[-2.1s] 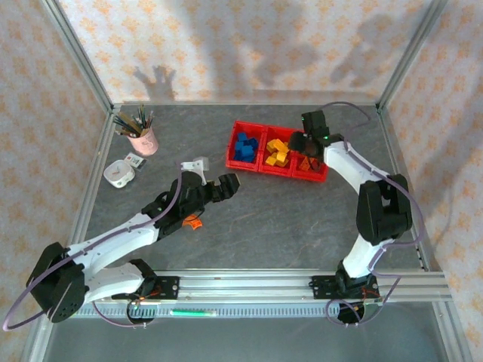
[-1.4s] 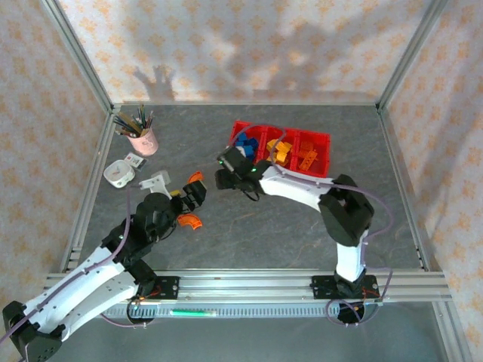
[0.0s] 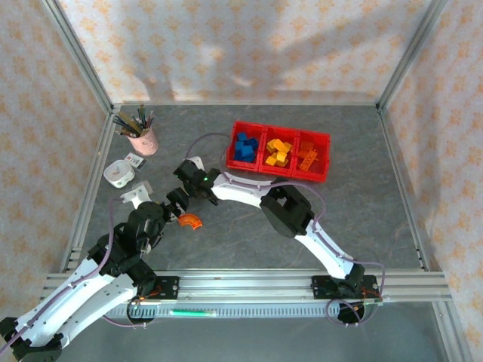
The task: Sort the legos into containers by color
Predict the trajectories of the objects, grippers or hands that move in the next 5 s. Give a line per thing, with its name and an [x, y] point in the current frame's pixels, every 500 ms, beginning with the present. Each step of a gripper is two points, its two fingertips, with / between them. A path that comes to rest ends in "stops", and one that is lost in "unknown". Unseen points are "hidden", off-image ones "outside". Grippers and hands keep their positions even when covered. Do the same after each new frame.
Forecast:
robot's left gripper: [156, 203]/[178, 190] [157, 202]/[180, 189] [170, 195]/[192, 184] [205, 189]/[227, 182] [222, 183]/[243, 178] [220, 180]/[242, 175] [194, 182]/[215, 175] [163, 200]/[185, 188] [149, 209]/[170, 195] stops
robot's right gripper: [191, 187]/[200, 184] [196, 187]/[202, 185] [227, 171]/[234, 170] [290, 150]/[297, 151] [303, 149]/[312, 152] [293, 140]/[309, 144] [247, 165]/[265, 163] [210, 207]/[229, 198] [192, 230]/[209, 218] [191, 228]/[203, 219] [195, 224]/[201, 220]

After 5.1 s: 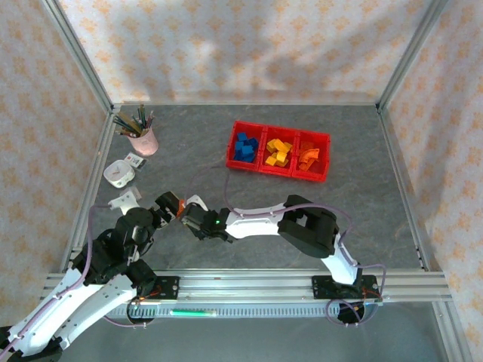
robot's left gripper: [148, 209]/[169, 194] [164, 200]/[187, 188] [197, 185]/[220, 179] [209, 179]/[231, 174] [200, 175]/[222, 169] [165, 186]/[189, 176] [139, 197]/[162, 182] [131, 204]/[153, 186] [129, 205]/[150, 187] [129, 205]/[150, 187] [145, 194]/[167, 178]
robot's right gripper: [196, 225]/[202, 220] [231, 205]/[237, 203] [299, 160]/[306, 162] [308, 151]/[319, 155] [280, 151]/[298, 154] [211, 182]/[232, 179] [177, 211]/[199, 199] [171, 216]/[190, 199] [169, 215]/[183, 201] [172, 214]/[183, 203] [216, 183]/[230, 178]

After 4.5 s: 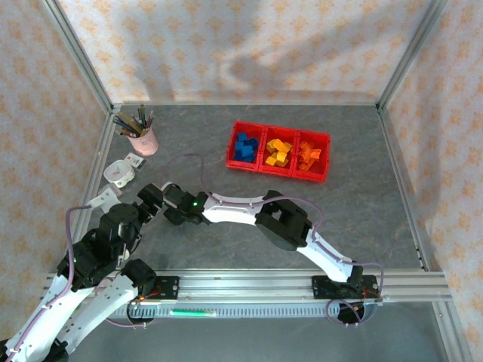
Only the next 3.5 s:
robot's left gripper: [129, 205]/[150, 187] [142, 195]/[164, 179] [190, 183]/[212, 174] [204, 176]/[225, 169] [183, 169]/[205, 160] [123, 187]/[148, 174] [137, 174]/[163, 167] [136, 170]/[163, 163]
robot's right gripper: [171, 214]/[182, 203] [209, 188]/[223, 181] [285, 145]/[300, 148] [305, 140]/[323, 146] [317, 128]/[342, 140] [348, 173]/[372, 188] [333, 169]/[357, 177] [327, 165]/[352, 172]

